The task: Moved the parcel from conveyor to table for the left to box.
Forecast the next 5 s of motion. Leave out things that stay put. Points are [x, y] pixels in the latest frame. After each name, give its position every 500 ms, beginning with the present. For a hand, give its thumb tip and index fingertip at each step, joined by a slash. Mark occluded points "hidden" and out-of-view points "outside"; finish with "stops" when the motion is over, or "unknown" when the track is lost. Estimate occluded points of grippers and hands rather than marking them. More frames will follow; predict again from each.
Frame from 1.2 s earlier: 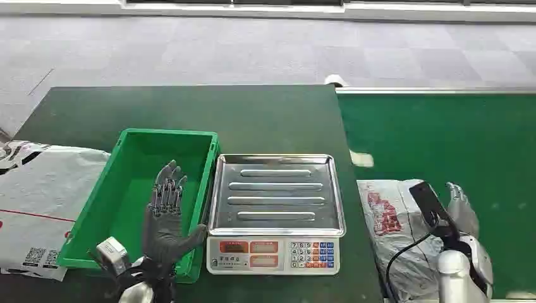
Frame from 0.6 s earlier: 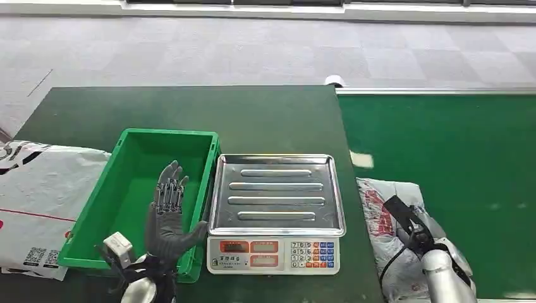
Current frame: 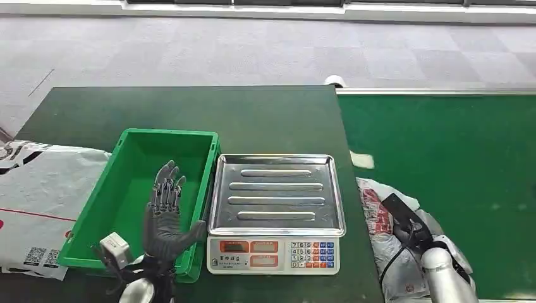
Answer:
grey mailer bag with red print: [403, 240] [420, 221] [443, 180] [412, 157] [341, 143] [270, 130] [238, 173] [236, 183] stops
white mailer bag with thin red line: hidden [534, 191] [531, 194] [528, 197] [527, 200] [525, 204] [523, 208] [521, 212] [518, 216] [515, 218] [511, 219]
left robot hand: [202, 223]/[183, 178] [201, 225]/[182, 179] [202, 226]/[184, 178] [204, 221]/[187, 172] [200, 211]/[182, 162] [196, 200]/[177, 153] [189, 191]/[169, 144] [193, 180]/[172, 134] [206, 163]/[178, 118] [212, 161]/[188, 115] [227, 175]/[236, 142]
right robot hand: [398, 228]/[410, 212] [418, 214]/[436, 199] [445, 178]/[473, 164] [416, 144]/[443, 130] [347, 116]/[370, 106] [278, 88]/[298, 82] [236, 132]/[253, 126] [238, 136]/[251, 124] [252, 118]/[262, 94] [293, 99]/[318, 61] [446, 150]/[517, 126]

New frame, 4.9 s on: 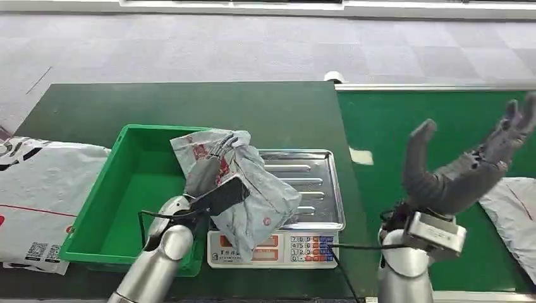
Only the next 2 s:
grey mailer bag with red print: [238, 186] [240, 182] [228, 175] [186, 150] [145, 127]
white mailer bag with thin red line: [513, 219] [507, 219] [501, 219] [496, 219] [493, 219]
left robot hand: [226, 173]/[236, 138] [232, 181]/[238, 157] [214, 174]/[210, 158] [166, 146]/[144, 135] [123, 122]/[94, 113]
right robot hand: [430, 124]/[513, 103] [509, 254]/[535, 219] [519, 243]/[535, 234] [508, 213]/[534, 232] [477, 202]/[533, 216]

